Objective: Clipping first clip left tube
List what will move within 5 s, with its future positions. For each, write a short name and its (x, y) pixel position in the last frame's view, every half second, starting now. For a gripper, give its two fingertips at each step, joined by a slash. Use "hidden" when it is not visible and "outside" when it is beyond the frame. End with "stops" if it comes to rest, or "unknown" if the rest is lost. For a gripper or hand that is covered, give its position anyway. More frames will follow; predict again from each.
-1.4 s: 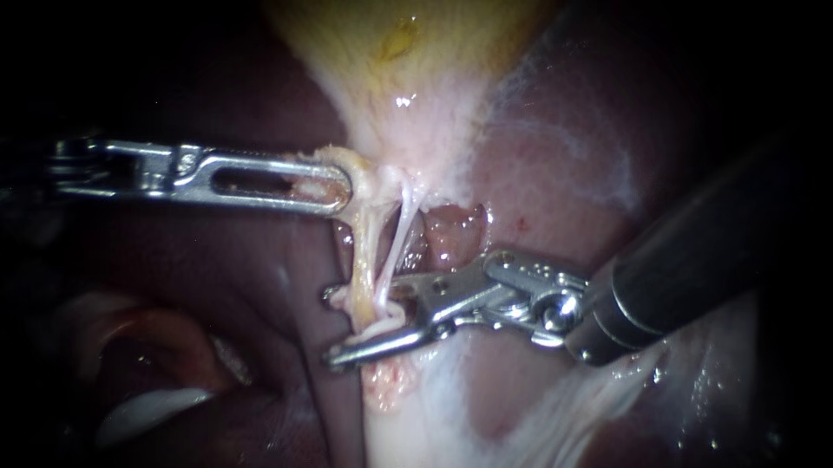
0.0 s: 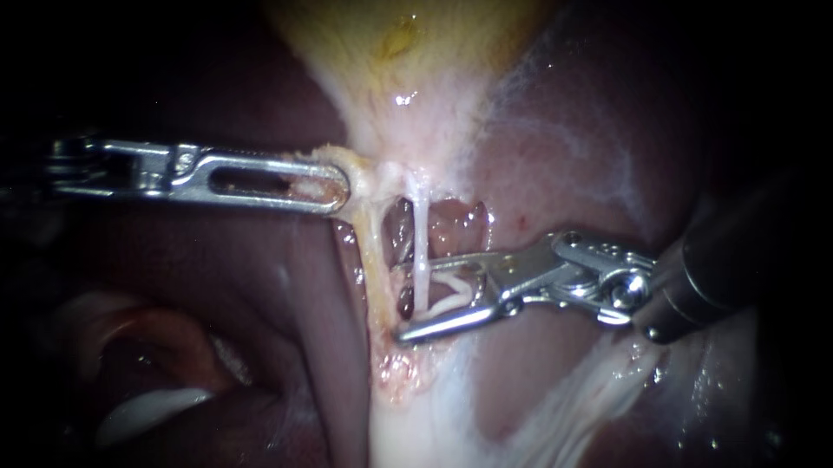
white surgical clip: (436, 295) (458, 280) (478, 279) (487, 285) (473, 290) (451, 299) (430, 307) (409, 316) (391, 325) (373, 335) (360, 340)
right gripper: (394, 272)/(394, 337) (415, 260)/(418, 326) (439, 257)/(441, 324) (445, 263)/(449, 330) (430, 268)/(434, 337) (409, 273)/(410, 343) (388, 279)/(386, 350) (367, 287)/(364, 358) (347, 300)/(345, 369) (327, 312)/(325, 381) (314, 324)/(313, 380)

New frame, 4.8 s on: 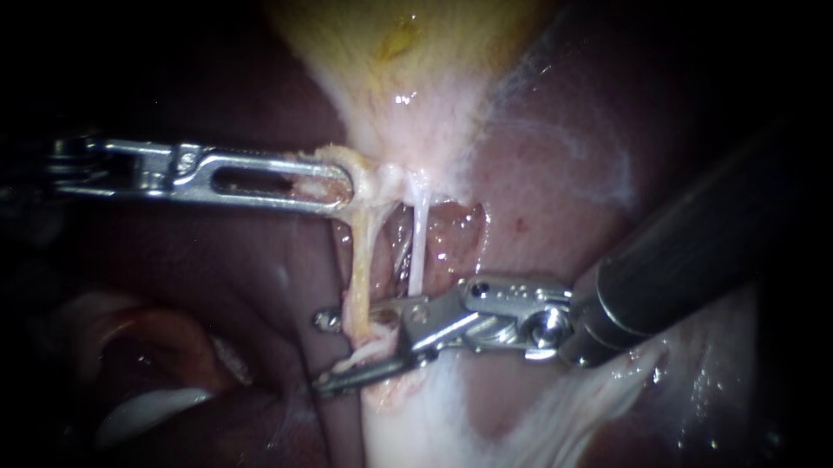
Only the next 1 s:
right gripper: (315, 320)/(314, 387) (313, 329)/(312, 369) (311, 337)/(311, 355)

